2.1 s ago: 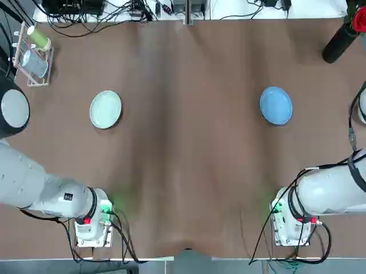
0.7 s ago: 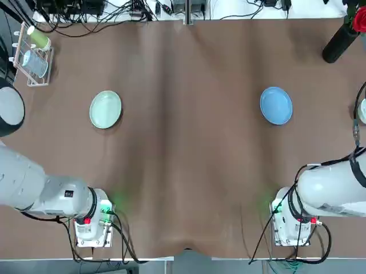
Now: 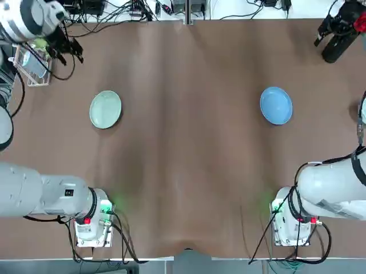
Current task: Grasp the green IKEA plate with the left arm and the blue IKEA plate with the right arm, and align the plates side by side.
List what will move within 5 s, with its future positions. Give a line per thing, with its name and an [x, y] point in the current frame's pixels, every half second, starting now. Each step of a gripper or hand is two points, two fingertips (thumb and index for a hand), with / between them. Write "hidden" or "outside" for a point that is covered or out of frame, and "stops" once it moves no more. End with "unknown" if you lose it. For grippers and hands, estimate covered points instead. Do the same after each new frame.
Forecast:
blue plate: [276, 106] [276, 106] [276, 106] [276, 106] [275, 105] [272, 105] [267, 104] [260, 103] [251, 101] [241, 99] [231, 99]
left gripper: [65, 64]/[82, 62] [73, 82]/[89, 81] [74, 89]/[89, 88] [74, 95]/[89, 94] [78, 100]/[92, 98] [83, 103]/[96, 102] [85, 105]/[98, 104] [87, 107]/[99, 107] [87, 113]/[100, 112] [88, 113]/[101, 112] [93, 109]/[106, 108]
right gripper: [316, 46]/[329, 51] [306, 73]/[315, 79] [298, 88]/[306, 92] [291, 100]/[298, 104] [287, 104]/[293, 109] [282, 104]/[288, 109] [277, 102]/[283, 108] [270, 100]/[275, 106] [260, 97]/[266, 103] [251, 95]/[256, 100] [242, 95]/[246, 99]

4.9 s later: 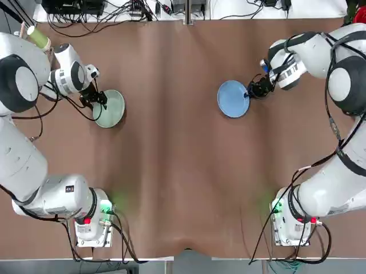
pale green plate: [109, 108] [113, 108] [118, 108] [121, 109] [123, 109] [126, 108] [132, 108] [134, 108] [135, 108] [136, 108] [138, 106]
blue plate: [233, 99] [223, 99] [215, 99] [211, 99] [207, 99] [201, 99] [195, 98] [191, 97] [189, 95] [186, 94] [184, 93]
left gripper: [93, 110]/[106, 109] [97, 106]/[111, 105] [103, 103]/[117, 102] [107, 105]/[121, 103] [108, 108]/[122, 106] [110, 110]/[125, 107] [115, 110]/[130, 106] [118, 112]/[133, 107] [119, 114]/[134, 109] [120, 116]/[135, 110] [122, 114]/[136, 108]
right gripper: [244, 95]/[249, 99] [234, 96]/[238, 100] [226, 97]/[231, 102] [222, 98]/[226, 102] [218, 99]/[223, 103] [212, 99]/[216, 104] [206, 101]/[210, 106] [202, 101]/[206, 106] [199, 100]/[204, 105] [196, 100]/[201, 105] [193, 100]/[197, 105]

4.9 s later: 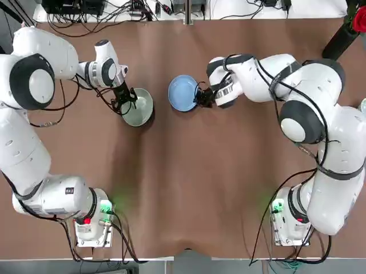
pale green plate: [137, 107] [140, 105] [141, 105] [143, 104] [145, 101] [145, 98] [144, 94] [144, 92] stops
blue plate: [184, 93] [182, 92] [180, 91] [178, 90] stops
left gripper: [121, 114]/[136, 108] [123, 111]/[138, 105] [125, 113]/[139, 106] [127, 113]/[140, 106] [130, 111]/[141, 105] [130, 107]/[138, 103] [129, 102]/[136, 99] [128, 99]/[136, 96] [128, 97]/[136, 94] [129, 93]/[137, 90] [128, 89]/[136, 87]
right gripper: [193, 100]/[197, 105] [191, 100]/[195, 106] [190, 99]/[194, 104] [188, 99]/[192, 104] [185, 100]/[189, 105] [182, 99]/[187, 104] [182, 99]/[187, 104] [184, 98]/[188, 104] [183, 94]/[187, 100] [185, 80]/[189, 85] [196, 69]/[201, 73]

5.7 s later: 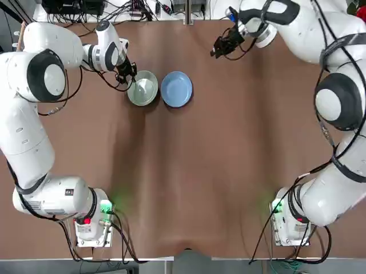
left gripper: [127, 84]/[135, 82] [128, 84]/[137, 81] [129, 83]/[138, 80] [130, 82]/[140, 78] [130, 80]/[140, 75] [131, 78]/[141, 73] [131, 77]/[140, 72] [130, 75]/[140, 69] [124, 66]/[135, 60] [110, 53]/[124, 47] [94, 39]/[111, 34]
right gripper: [211, 55]/[217, 58] [230, 52]/[237, 53] [248, 49]/[256, 49] [266, 44]/[276, 42] [278, 30]/[293, 29] [296, 18]/[315, 17] [311, 9]/[333, 7] [319, 3]/[342, 1] outside outside outside

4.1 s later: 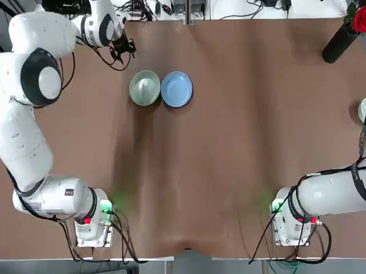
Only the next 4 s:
left gripper: [122, 64]/[134, 58] [107, 50]/[122, 45] [91, 36]/[109, 32] [80, 29]/[100, 26] [76, 32]/[96, 31] [70, 35]/[89, 35] [68, 35]/[87, 35] [61, 24]/[81, 23] [59, 21]/[79, 18]
human hand on the left: outside outside outside outside outside outside [190, 243]/[193, 237] [193, 245]/[195, 239] [207, 256]/[209, 248]
human hand on the right: outside outside outside outside outside outside [209, 259]/[206, 255] [212, 259]/[210, 254] [227, 267]/[225, 263]

